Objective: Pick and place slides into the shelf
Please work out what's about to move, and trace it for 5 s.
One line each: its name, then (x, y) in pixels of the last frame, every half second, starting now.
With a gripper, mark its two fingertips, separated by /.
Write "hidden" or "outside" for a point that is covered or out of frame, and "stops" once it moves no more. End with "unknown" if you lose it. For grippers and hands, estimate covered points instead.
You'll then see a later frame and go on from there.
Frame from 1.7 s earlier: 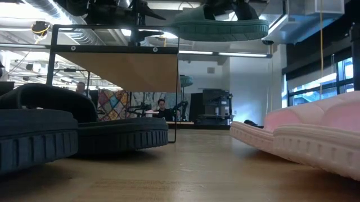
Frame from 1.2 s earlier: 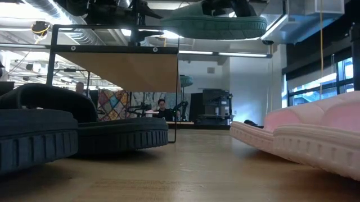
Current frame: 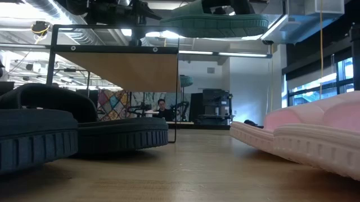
green slide sandal: (215, 21) (213, 20) (212, 20) (211, 20) (211, 20) (203, 24) (186, 31) (164, 41) (156, 50) (152, 58) (148, 66)
robot's left gripper: (166, 28)/(167, 20) (166, 28)/(167, 20) (166, 30)/(167, 17) (166, 30)/(167, 18) (167, 24)/(167, 21) (164, 29)/(164, 27) (154, 25)/(154, 23) (129, 26)/(130, 24) (121, 44)/(122, 42) (114, 61)/(116, 59) (113, 62)/(117, 58)
robot's right gripper: (200, 6)/(199, 6) (199, 5)/(199, 5) (199, 4)/(199, 3) (199, 4)/(199, 4) (199, 4)/(199, 4) (202, 6)/outside (214, 15)/(216, 9) (214, 19)/(216, 14) (212, 23)/(214, 18) stops

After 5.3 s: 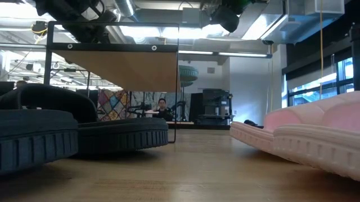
wooden shelf with black metal frame: (114, 83) (114, 83) (115, 84) (115, 84) (114, 84) (114, 84) (115, 84) (116, 85) (119, 87) (122, 88) (127, 89)
robot's left gripper: (113, 62)/(117, 57) (112, 63)/(116, 58) (108, 65)/(118, 54) (124, 14)/outside outside (133, 32)/(126, 19) (142, 59)/(140, 53) (139, 66)/(140, 62) (143, 65)/(146, 63) (146, 74)/(150, 73) (148, 74)/(153, 73)
robot's right gripper: (211, 24)/(212, 19) (211, 24)/(213, 20) (211, 25)/(213, 20) (203, 24)/(205, 21) (198, 18)/(199, 17) (201, 25)/(202, 24) (206, 33)/(206, 32) (207, 35)/(207, 34) (209, 37)/(209, 36) (206, 26)/(204, 27) (207, 26)/(204, 27)

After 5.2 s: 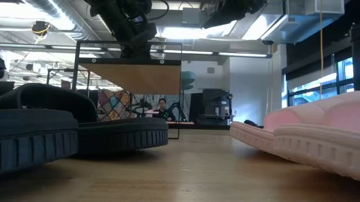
black slide sandal: (78, 123) (78, 123) (78, 123) (78, 123) (78, 123) (78, 123) (78, 123) (78, 123) (78, 123) (80, 124) (86, 125)
robot's left gripper: (148, 74)/(153, 73) (150, 73)/(155, 72) (151, 70)/(155, 65) (144, 34)/(142, 22) (124, 13)/outside (74, 25)/outside (42, 78)/(52, 59) (35, 88)/(48, 69) (20, 106)/(37, 87) (27, 113)/(44, 91) (37, 126)/(54, 98)
robot's right gripper: (207, 26)/(204, 27) (208, 27)/(205, 28) (209, 28)/(206, 29) (209, 29)/(206, 30) (213, 33)/(211, 35) (219, 38)/(217, 41) (219, 38)/(216, 40) (222, 40)/(219, 42) (225, 43)/(221, 45) stops

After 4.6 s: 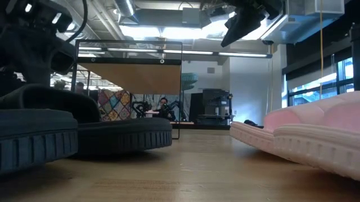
black slide sandal: (80, 124) (87, 125) (92, 126) (92, 126) (92, 126) (92, 126) (93, 127) (96, 129) (106, 115) hidden hidden
robot's left gripper: (27, 118)/(44, 97) (37, 127)/(54, 99) (56, 113)/(68, 82) (57, 113)/(68, 82) (57, 113)/(68, 82) (56, 113)/(67, 82) (51, 111)/(64, 86) (58, 103)/(62, 94) (85, 65)/(85, 65) (77, 15)/(77, 14) outside
robot's right gripper: (226, 44)/(223, 46) (227, 44)/(223, 46) (227, 44)/(223, 46) (227, 44)/(223, 46) (227, 44)/(223, 46) (227, 44)/(223, 46) (227, 44)/(223, 46) (227, 44)/(223, 46) (227, 44)/(223, 46) (221, 40)/(218, 42) (213, 33)/(211, 35)

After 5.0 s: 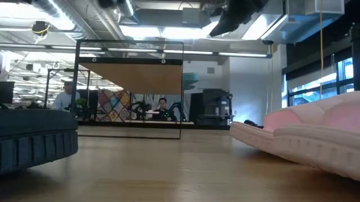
black slide sandal: hidden hidden (153, 31) (151, 53) (151, 62) stops
robot's left gripper: outside outside (136, 16)/(136, 16) (139, 37)/(139, 37) (140, 52)/(141, 50) (139, 51)/(140, 48) (137, 54)/(140, 49) (134, 50)/(138, 38) (127, 28)/(127, 14) (127, 22)/(125, 9) (127, 20)/(124, 7)
robot's right gripper: (213, 33)/(211, 35) (214, 33)/(212, 35) (214, 33)/(212, 35) (215, 34)/(212, 36) (219, 38)/(216, 39) (219, 38)/(216, 40) (219, 38)/(216, 40) (219, 38)/(216, 40) (216, 37)/(213, 39) (186, 21)/(183, 24) (146, 40)/(144, 42)

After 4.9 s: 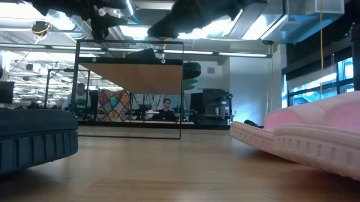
robot's left gripper: (127, 21)/(125, 8) (125, 16)/(121, 1) (124, 13)/outside (124, 13)/outside (124, 13)/outside (124, 13)/outside (120, 8)/outside (98, 7)/outside (21, 8)/outside outside outside
robot's right gripper: (151, 32)/(149, 34) (140, 55)/(140, 55) (140, 56)/(140, 55) (139, 53)/(139, 53) (137, 48)/(137, 48) (175, 3)/(172, 6) (227, 25)/(222, 28) (232, 25)/(227, 27) (231, 25)/(227, 28) (232, 25)/(228, 29) (239, 22)/(234, 27)

